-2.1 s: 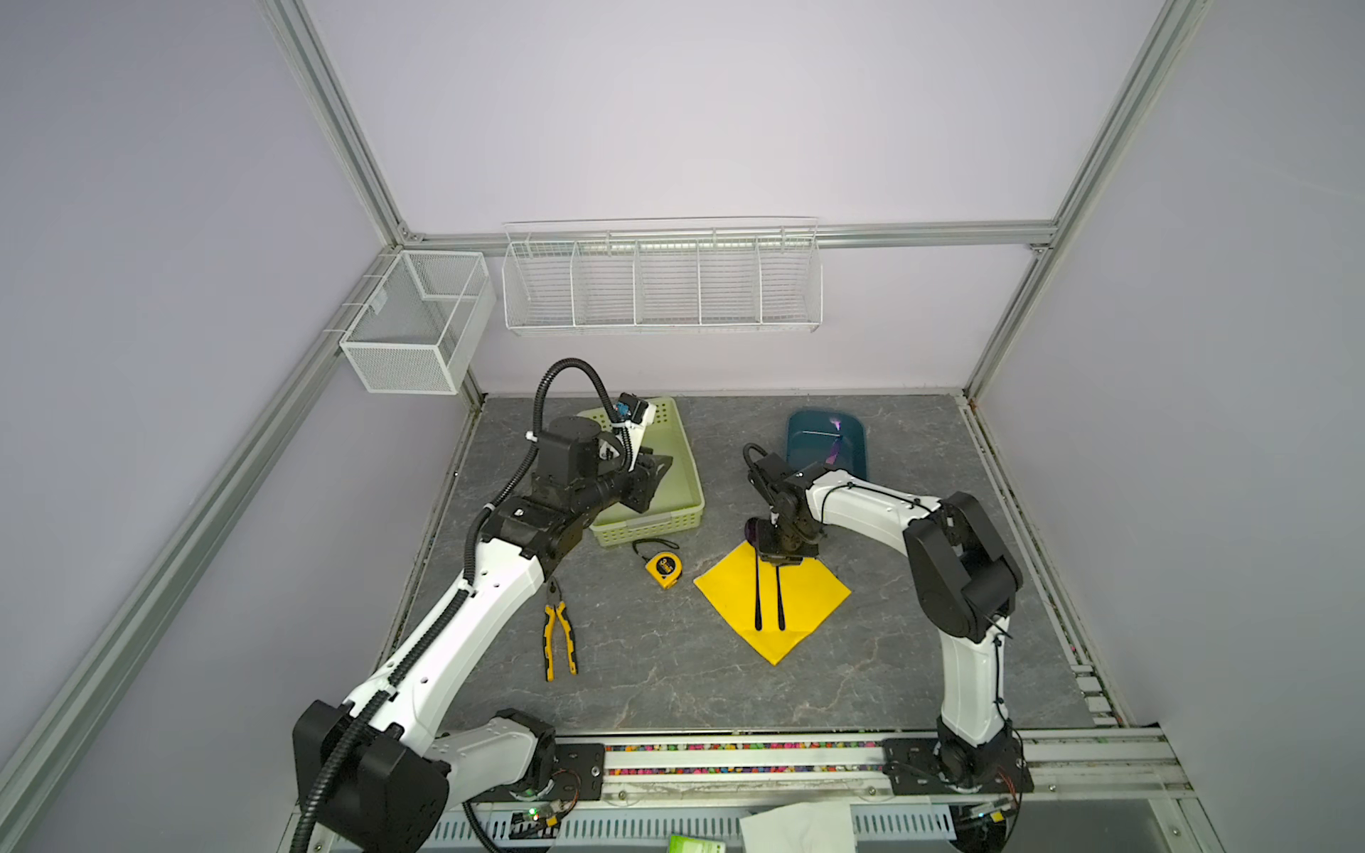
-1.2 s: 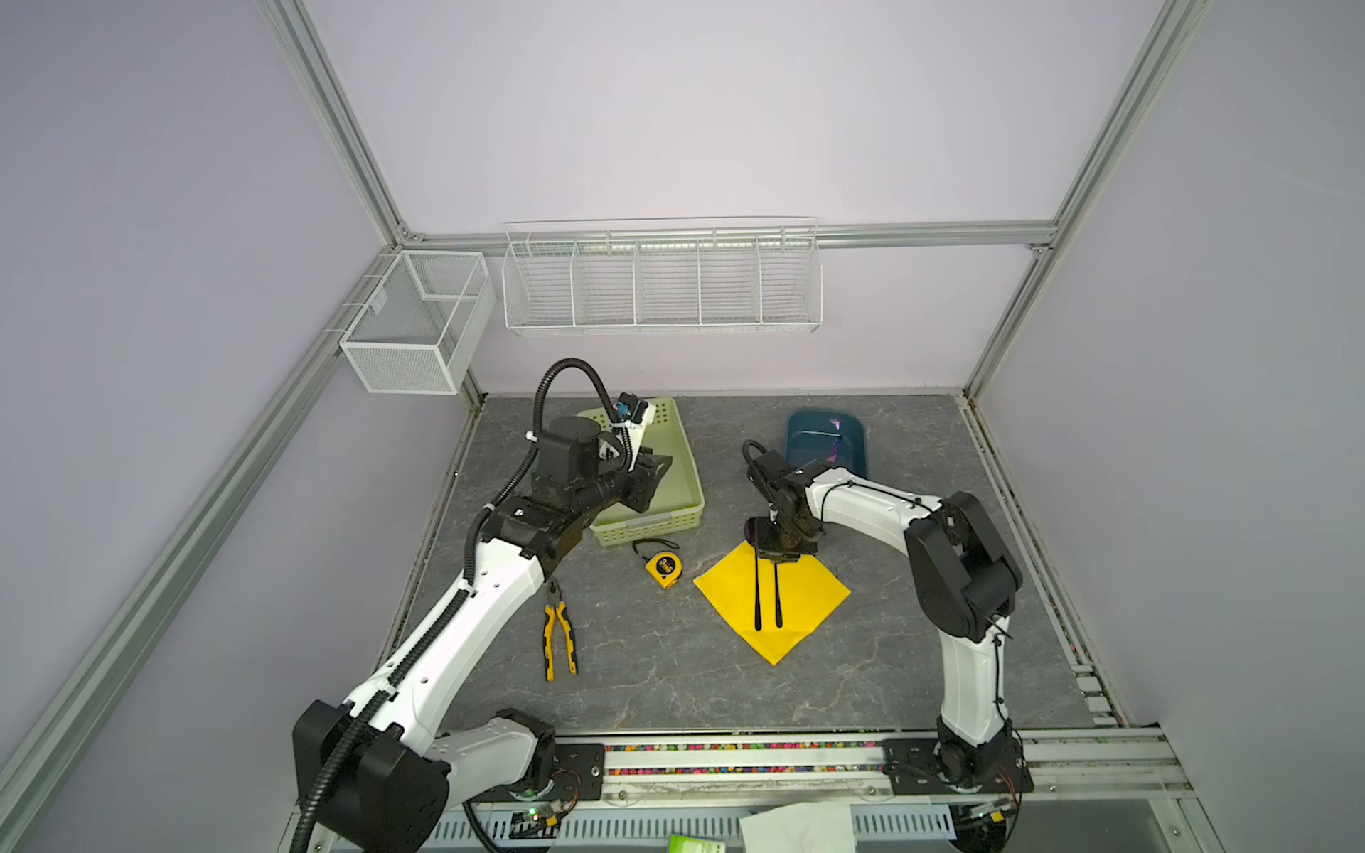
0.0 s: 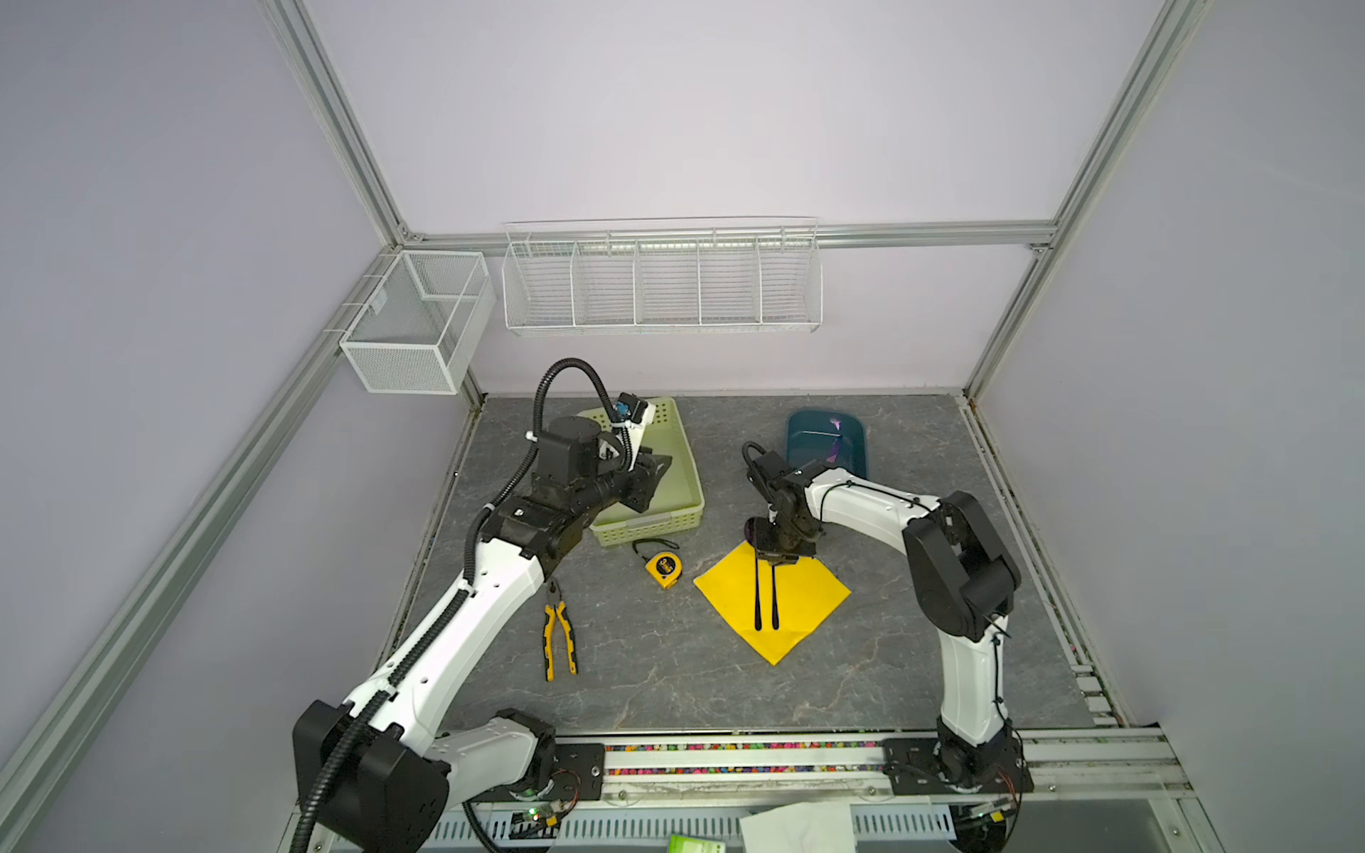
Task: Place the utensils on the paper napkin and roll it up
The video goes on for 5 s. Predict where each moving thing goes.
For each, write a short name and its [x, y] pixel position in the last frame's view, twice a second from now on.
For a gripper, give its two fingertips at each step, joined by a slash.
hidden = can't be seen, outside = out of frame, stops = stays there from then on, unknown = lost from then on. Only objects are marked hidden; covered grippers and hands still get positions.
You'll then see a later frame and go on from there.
right gripper: [768, 561]/[776, 561] [768, 561]/[776, 561] [768, 561]/[776, 561] [768, 561]/[776, 561] [768, 561]/[776, 561] [764, 556]/[783, 558] [772, 515]/[793, 520] [812, 481]/[833, 485] [818, 472]/[838, 476] stops

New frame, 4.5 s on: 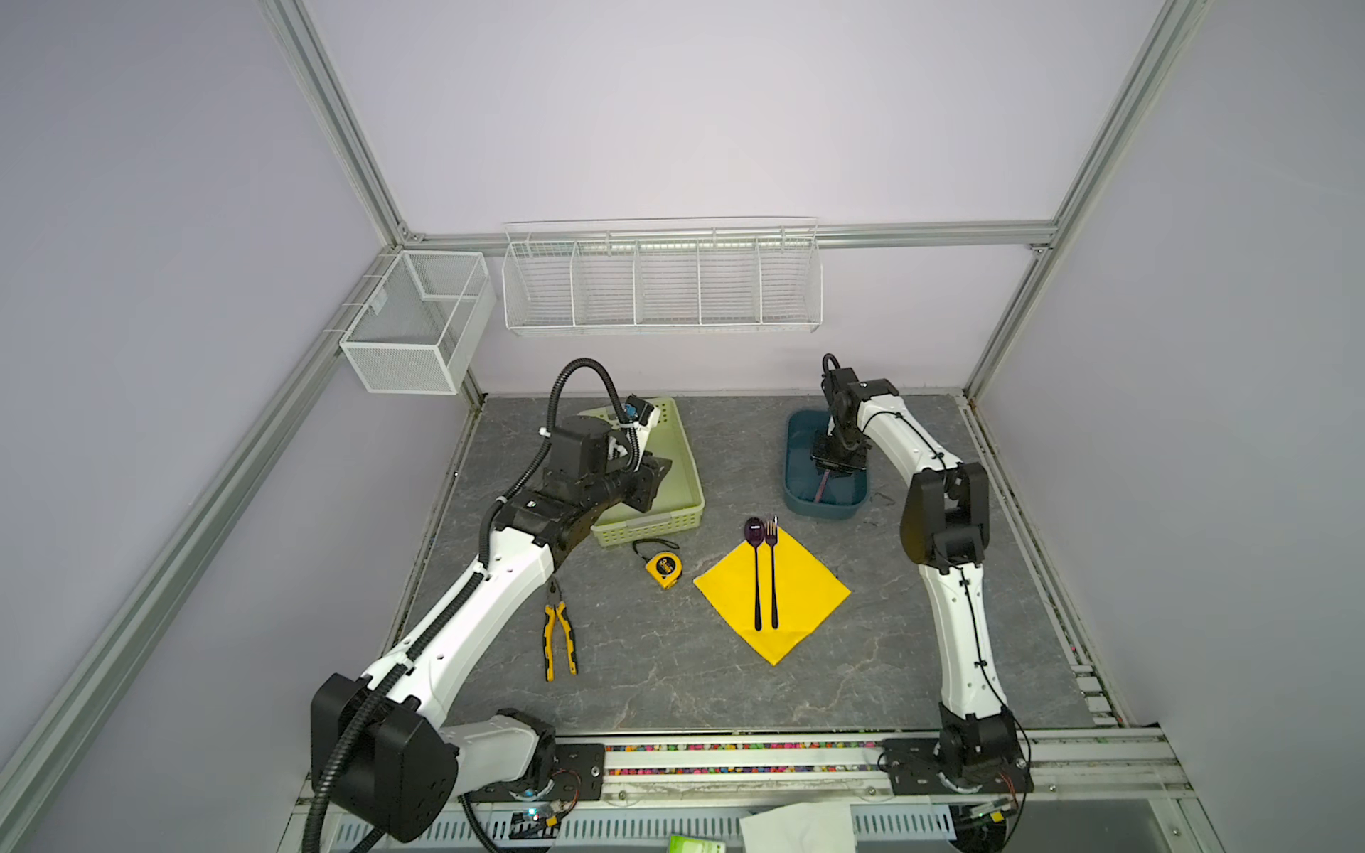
purple knife: [830, 463] [827, 464] [825, 464] [824, 460] [830, 430] [816, 403] [799, 396] [790, 395] [787, 395] stops
left gripper: [672, 461]/[665, 476] [672, 462]/[665, 476] [672, 464]/[665, 477] [674, 465]/[668, 478] [691, 452]/[685, 465] [734, 436]/[727, 449] [765, 436]/[759, 450] [781, 444]/[778, 461] [784, 450]/[782, 464] [777, 452]/[775, 463] [772, 452]/[770, 463]
right gripper: [819, 465]/[838, 469] [819, 467]/[835, 470] [819, 468]/[832, 471] [820, 462]/[830, 464] [826, 432]/[833, 436] [812, 410]/[817, 417] [795, 405]/[799, 414] [786, 405]/[790, 414] [782, 408]/[786, 416] [776, 418]/[781, 426] [766, 428]/[773, 437]

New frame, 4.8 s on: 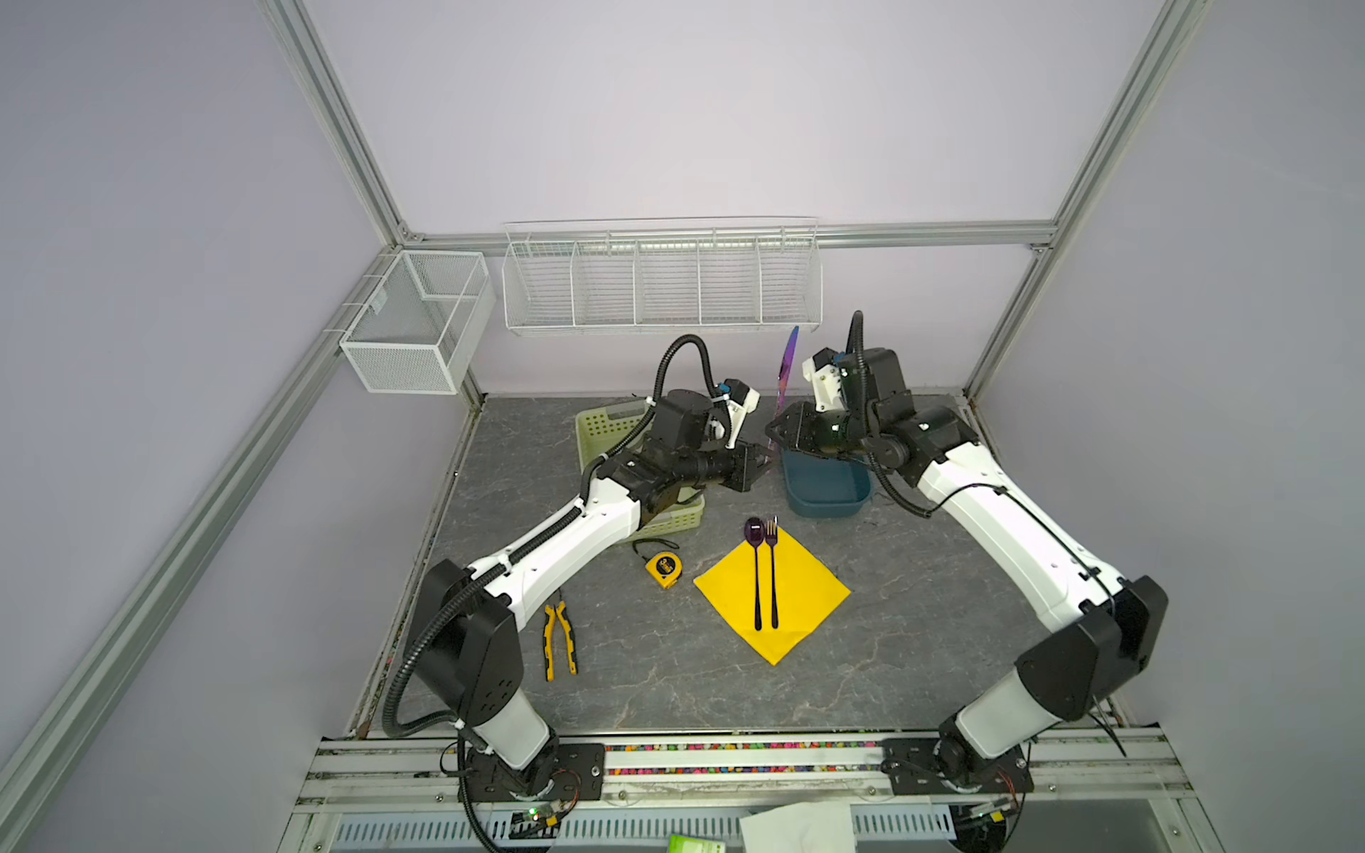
purple knife: [781, 399] [779, 400] [778, 401] [778, 399] [783, 401] [790, 413] [793, 448] [790, 509] [788, 536] [788, 552] [787, 565]
left gripper: [772, 452]/[770, 463] [771, 452]/[769, 463] [770, 452]/[768, 462] [770, 450]/[768, 461] [772, 448]/[768, 465] [769, 442]/[762, 458] [715, 424]/[709, 439] [666, 430]/[660, 445] [656, 436]/[649, 451] stops
right gripper: [768, 426]/[774, 435] [764, 431]/[771, 440] [761, 435]/[768, 443] [761, 433]/[768, 442] [764, 433]/[770, 441] [772, 442]/[779, 450] [783, 476]/[791, 483] [787, 534]/[795, 538] [786, 557]/[795, 561] [784, 571]/[794, 574] [783, 582]/[793, 584]

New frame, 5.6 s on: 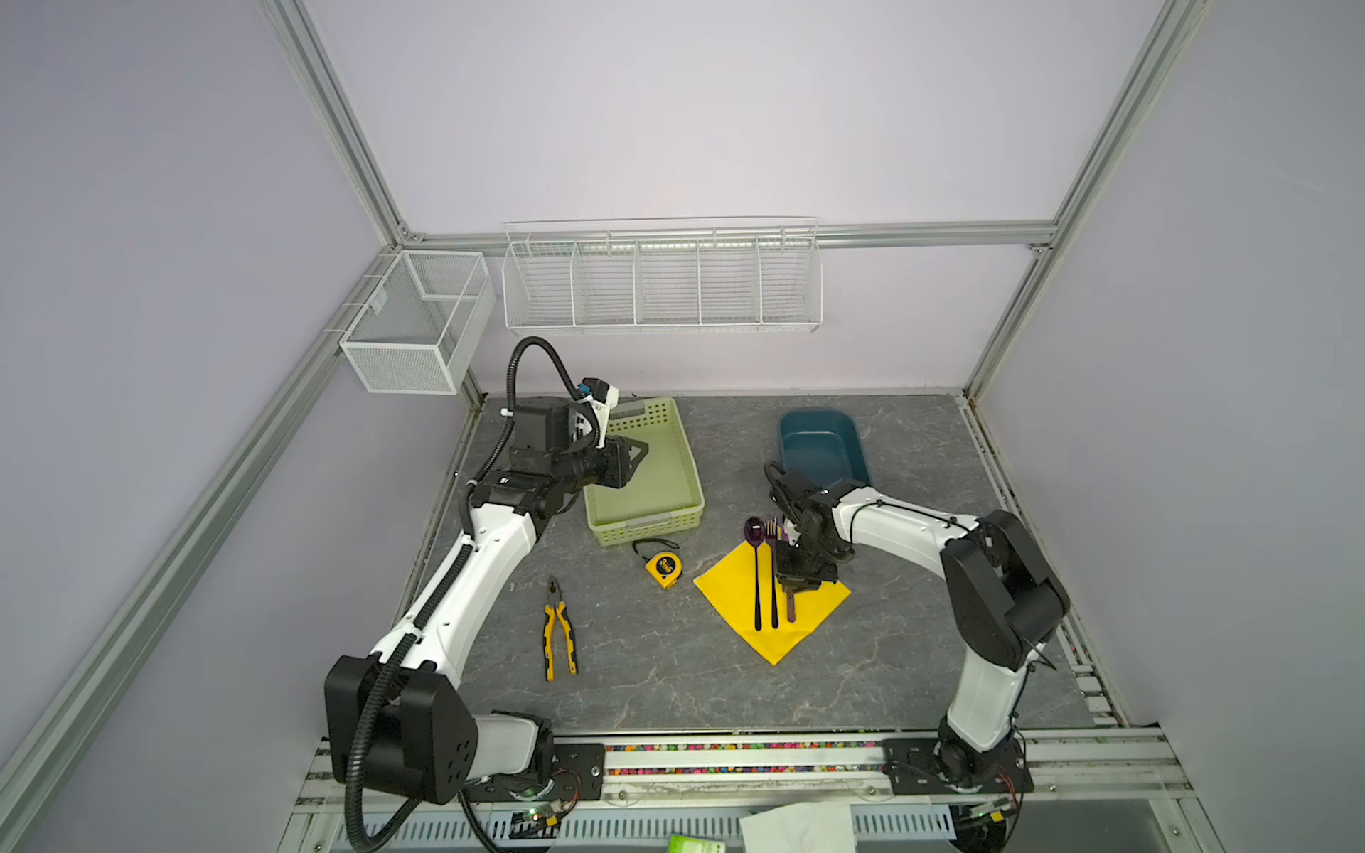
right gripper: [783, 582]/[793, 584] [785, 589]/[796, 591] [783, 589]/[794, 591] [782, 589]/[793, 591] [781, 590]/[792, 592] [781, 591]/[791, 593] [780, 589]/[793, 592] [779, 588]/[794, 591] [778, 586]/[796, 591] [778, 580]/[796, 584] [770, 625]/[783, 633]

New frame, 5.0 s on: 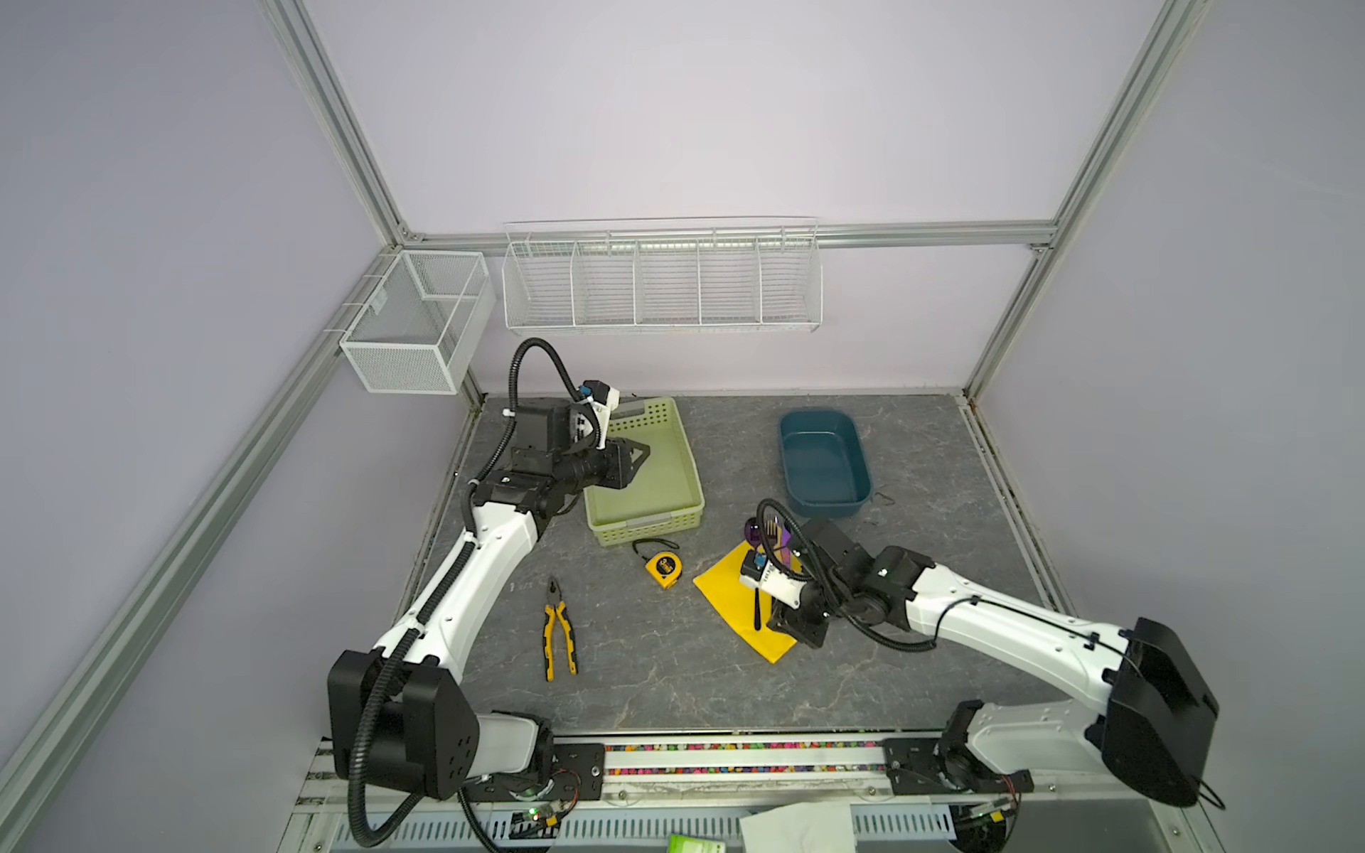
left gripper: [653, 446]/[646, 458] [653, 446]/[646, 458] [653, 446]/[646, 458] [653, 446]/[646, 458] [653, 446]/[646, 458] [653, 446]/[646, 458] [653, 446]/[646, 459] [655, 453]/[648, 466] [655, 461]/[648, 473] [654, 474]/[647, 489] [665, 486]/[659, 499]
right gripper: [770, 625]/[783, 633] [773, 667]/[784, 676] [770, 674]/[779, 681] [769, 675]/[777, 681] [768, 678]/[775, 682] [768, 667]/[774, 672] [765, 645]/[772, 649] [762, 634]/[769, 638] stops

